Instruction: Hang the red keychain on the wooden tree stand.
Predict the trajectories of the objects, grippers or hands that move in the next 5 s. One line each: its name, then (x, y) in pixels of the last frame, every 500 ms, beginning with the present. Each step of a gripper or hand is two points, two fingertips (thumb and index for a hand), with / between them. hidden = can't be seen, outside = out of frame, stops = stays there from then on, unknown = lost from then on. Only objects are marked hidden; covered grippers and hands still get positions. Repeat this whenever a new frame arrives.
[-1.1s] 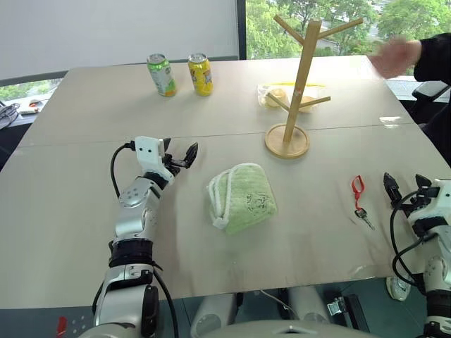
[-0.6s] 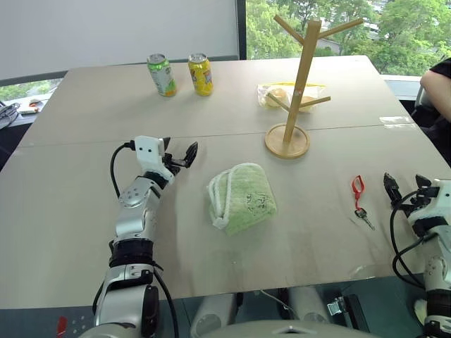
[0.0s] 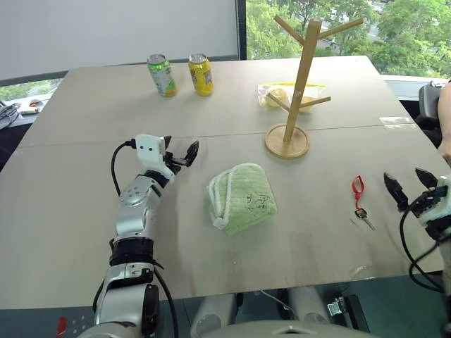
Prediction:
green folded towel: (242, 197) (242, 197) (242, 197) (246, 198) (236, 182) (180, 126) (97, 139) (93, 146) (97, 152) (101, 156) (101, 156)
left gripper: (171, 136)/(198, 140) (206, 139)/(227, 149) (225, 165)/(241, 177) (229, 177)/(245, 194) (225, 175)/(230, 177) (171, 127)/(174, 126) (90, 142)/(93, 141) (81, 149)/(92, 146) (121, 150)/(146, 149) (202, 168)/(225, 184) (233, 215)/(244, 256)
right gripper: (384, 173)/(415, 168) (325, 232)/(338, 199) (315, 237)/(327, 204) (314, 232)/(328, 200) (314, 231)/(328, 199) (312, 228)/(326, 195) (304, 219)/(318, 185) (303, 216)/(317, 183) (314, 203)/(333, 177) (336, 187)/(363, 177) (351, 200)/(381, 200)
human hand: (438, 152)/(449, 165) (440, 155)/(450, 168) (442, 156)/(450, 168) (443, 155)/(450, 164) (441, 152)/(449, 163) (429, 141)/(445, 160) outside outside (440, 151)/(450, 164) stops

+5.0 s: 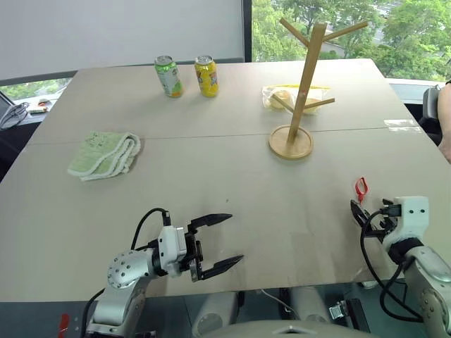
red keychain with keys: (361, 201) (359, 196) (357, 190) (354, 184) (330, 112) (308, 108) (297, 117) (297, 113) (298, 108) stops
left gripper: (233, 215)/(244, 256) (236, 212)/(248, 252) (241, 206)/(254, 246) (245, 200)/(259, 239) (245, 129)/(272, 157) (233, 115)/(262, 142) (233, 107)/(264, 133) (234, 106)/(265, 131) (235, 105)/(266, 130) (235, 104)/(266, 127) (234, 103)/(265, 126)
right gripper: (351, 200)/(381, 200) (350, 193)/(373, 193) (350, 185)/(364, 186) (351, 177)/(355, 178) (329, 104)/(334, 102) (307, 98)/(312, 96) (296, 109)/(302, 106) (299, 105)/(304, 103) (301, 101)/(306, 99) (301, 101)/(306, 99) (300, 105)/(309, 101)

